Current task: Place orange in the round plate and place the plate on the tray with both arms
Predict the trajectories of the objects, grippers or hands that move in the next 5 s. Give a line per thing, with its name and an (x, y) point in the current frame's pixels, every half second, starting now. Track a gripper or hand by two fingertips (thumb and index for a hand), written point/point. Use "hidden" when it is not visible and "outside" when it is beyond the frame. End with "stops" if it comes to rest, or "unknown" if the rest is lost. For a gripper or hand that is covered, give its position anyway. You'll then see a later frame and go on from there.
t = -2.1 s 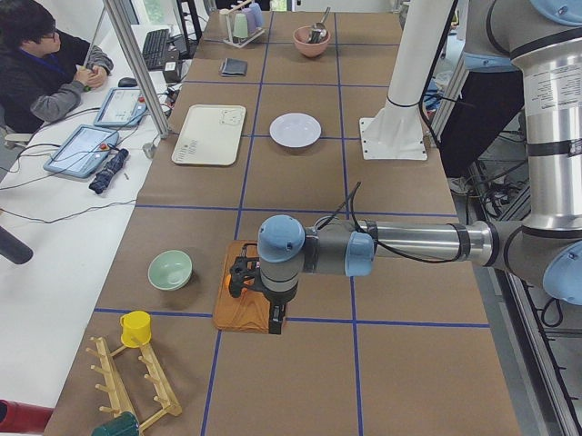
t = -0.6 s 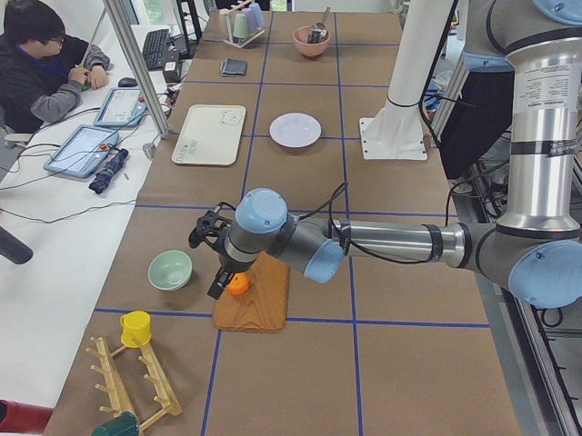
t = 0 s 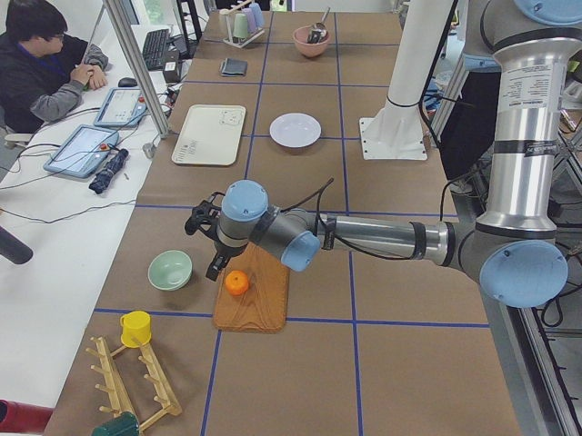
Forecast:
orange: (236, 282) (237, 283) (237, 283) (237, 283) (238, 282) (236, 259) (241, 210) (249, 162) (266, 149) (283, 136) (295, 127)
robot's left gripper: (214, 276)/(231, 249) (223, 278)/(236, 253) (226, 286)/(238, 263) (230, 291)/(242, 268) (231, 292)/(242, 273) (229, 268)/(239, 250) (228, 214)/(234, 196) (252, 163)/(255, 148) (281, 136)/(282, 123) (292, 135)/(293, 124) (294, 136)/(295, 124)
robot's right gripper: (281, 5)/outside (275, 22)/(275, 15) (274, 26)/(275, 18) stops

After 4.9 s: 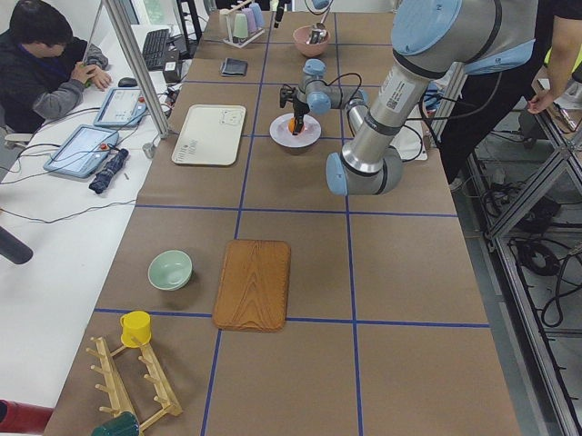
human hand on the right: (96, 74)/(99, 88) (96, 74)/(100, 89) (96, 74)/(101, 89) (96, 74)/(101, 89) (96, 74)/(101, 89) (96, 73)/(101, 89) (96, 72)/(102, 88) (99, 64)/(105, 75) stops
robot's left gripper: (294, 136)/(294, 124) (295, 133)/(296, 118) (281, 122)/(284, 108) (234, 159)/(246, 145) (199, 239)/(216, 217) (187, 320)/(205, 287) (211, 329)/(225, 293) (218, 333)/(230, 297) (223, 337)/(234, 300) stops
robot's right gripper: (275, 28)/(276, 21) (275, 28)/(275, 21) (271, 30)/(269, 24) (270, 38)/(268, 34) (269, 50)/(272, 49) (277, 62)/(283, 63) (294, 85)/(302, 87) (303, 107)/(312, 109) (305, 113)/(314, 115) (303, 117)/(312, 117) (302, 118)/(309, 119)

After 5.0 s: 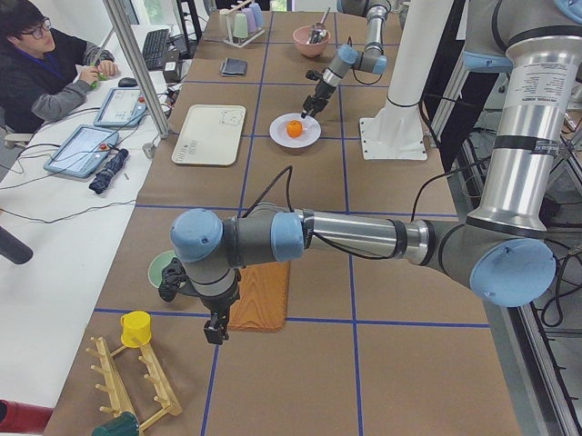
orange: (295, 128) (294, 129) (293, 130) (292, 130) (292, 131) (290, 130) (289, 129) (287, 129) (283, 132) (280, 132) (276, 126)
round white plate: (296, 130) (294, 131) (293, 131) (292, 132) (292, 133) (291, 132) (289, 131) (288, 130) (286, 128) (284, 125) (281, 119)
robot's right gripper: (302, 118)/(309, 119) (301, 121)/(308, 121) (301, 121)/(308, 122) (301, 122)/(307, 122) (301, 124)/(307, 124) (302, 126)/(305, 125) (300, 122)/(303, 122) (297, 115)/(299, 115) (295, 111)/(296, 111) (295, 110)/(295, 110) (293, 105)/(294, 105)

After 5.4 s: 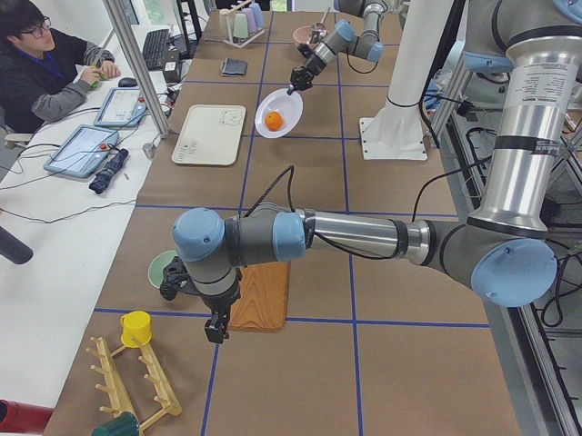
orange: (274, 121) (250, 114) (227, 117) (205, 122) (197, 126) (200, 129) (203, 130) stops
round white plate: (278, 114) (255, 107) (233, 111) (210, 116) (203, 121) (207, 126) (210, 129) stops
robot's left gripper: (225, 336)/(236, 299) (225, 336)/(236, 299) (225, 336)/(236, 299) (225, 336)/(236, 299) (225, 336)/(236, 299) (225, 336)/(236, 299) (225, 336)/(236, 299) (225, 336)/(237, 300) (224, 333)/(236, 297) (248, 314)/(256, 278) (260, 320)/(266, 284)
robot's right gripper: (288, 95)/(289, 96) (269, 89)/(270, 90) (236, 91)/(237, 92) (216, 99)/(217, 100) (215, 107)/(216, 108) (217, 109)/(221, 111) (223, 97)/(237, 105) (229, 92)/(242, 91) (239, 61)/(246, 51) (255, 21)/(254, 11) (281, 4)/outside

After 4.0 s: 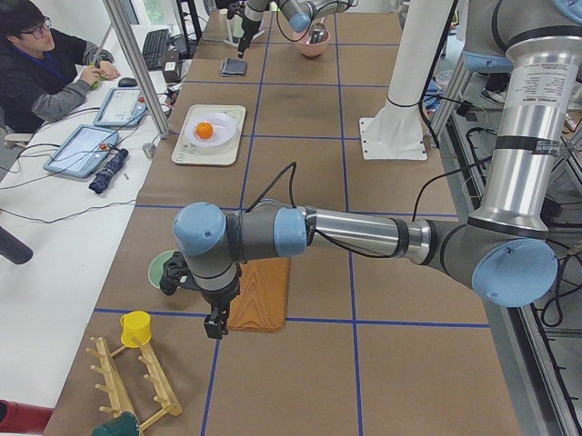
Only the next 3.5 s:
robot's left gripper: (224, 333)/(236, 297) (248, 314)/(256, 278) (260, 320)/(266, 284) stops
robot's right gripper: (239, 61)/(246, 51) (255, 21)/(254, 11) (281, 4)/outside (290, 1)/outside stops

